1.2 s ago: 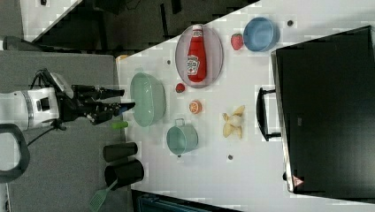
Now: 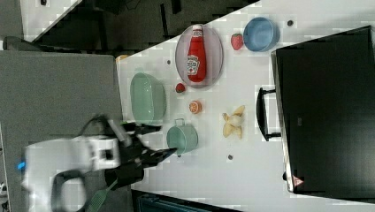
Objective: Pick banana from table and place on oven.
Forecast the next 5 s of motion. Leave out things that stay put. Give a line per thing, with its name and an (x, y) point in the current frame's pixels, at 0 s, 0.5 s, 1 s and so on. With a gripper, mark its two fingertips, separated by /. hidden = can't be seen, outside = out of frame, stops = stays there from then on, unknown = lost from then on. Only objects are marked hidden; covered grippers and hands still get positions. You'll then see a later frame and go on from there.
peeled toy banana: (234, 122) (234, 122) (234, 122) (230, 120) (220, 116) (211, 111) (183, 110) (140, 113) (196, 110) (252, 106) (296, 105)
black robot gripper: (162, 128)/(177, 149) (186, 120)/(201, 139) (207, 114)/(221, 132) (213, 112)/(227, 129) (208, 113)/(220, 126) (202, 113)/(213, 122) (177, 116)/(188, 123) (134, 120)/(147, 129) (187, 118)/(198, 129) (239, 116)/(248, 129) (278, 114)/(287, 129)

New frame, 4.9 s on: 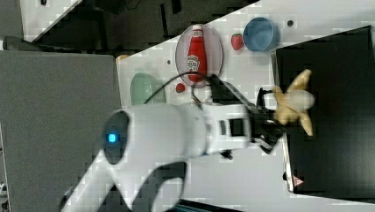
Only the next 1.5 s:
peeled toy banana: (294, 104) (302, 110) (310, 116) (315, 119)
black robot gripper: (279, 115)/(287, 129) (274, 111)/(287, 130) (268, 108)/(288, 131) (265, 106)/(289, 131)

